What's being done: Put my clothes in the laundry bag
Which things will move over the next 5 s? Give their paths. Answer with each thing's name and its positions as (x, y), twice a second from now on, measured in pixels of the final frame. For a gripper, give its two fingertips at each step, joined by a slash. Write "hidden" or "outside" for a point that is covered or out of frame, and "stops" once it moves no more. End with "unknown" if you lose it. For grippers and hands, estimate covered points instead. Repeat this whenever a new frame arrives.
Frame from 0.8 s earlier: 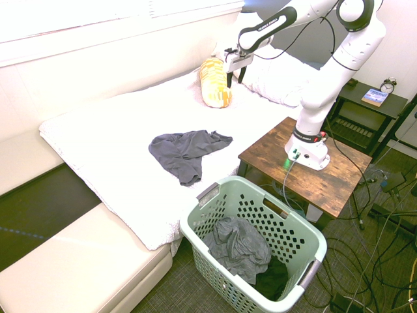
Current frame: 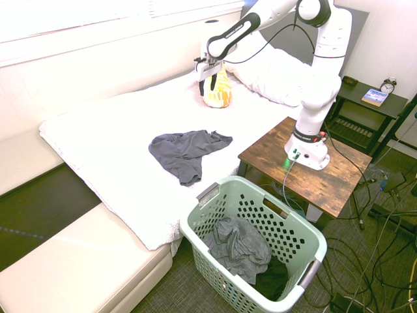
dark gray t-shirt: (185, 152) (185, 152) (185, 152) (185, 152) (185, 153) (185, 153) (185, 152) (185, 150) (192, 154) (225, 179) (229, 190)
robot gripper: (202, 96)/(212, 90) (195, 127)/(202, 119) (202, 149)/(207, 140) (202, 148)/(205, 142) (201, 147)/(203, 143) (201, 146)/(202, 144) (200, 143)/(201, 141) (195, 132)/(196, 130) (200, 140)/(201, 138) (242, 171)/(242, 168) (251, 189)/(251, 186)

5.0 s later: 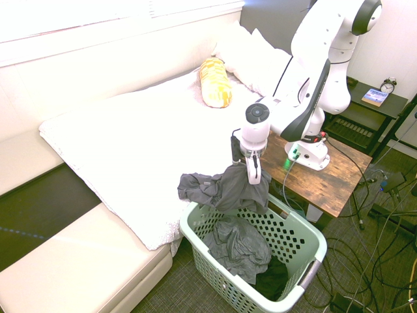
dark gray t-shirt: (229, 190) (229, 203) (228, 212) (227, 220) (227, 220) (227, 220) (227, 220) (227, 220) (229, 222) (233, 227) (235, 230)
robot gripper: (251, 189)/(251, 186) (250, 195)/(250, 183) (231, 184)/(231, 173) (210, 176)/(212, 165) (197, 185)/(201, 174) (196, 191)/(199, 181) (196, 189)/(198, 183) (197, 187)/(198, 184) (207, 190)/(207, 187) (229, 197)/(230, 194) (244, 202)/(244, 198)

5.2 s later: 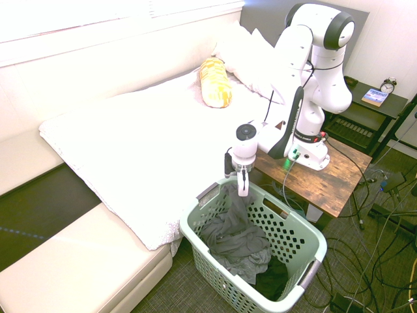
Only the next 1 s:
robot gripper: (242, 202)/(242, 195) (225, 186)/(226, 174) (216, 121)/(223, 113)

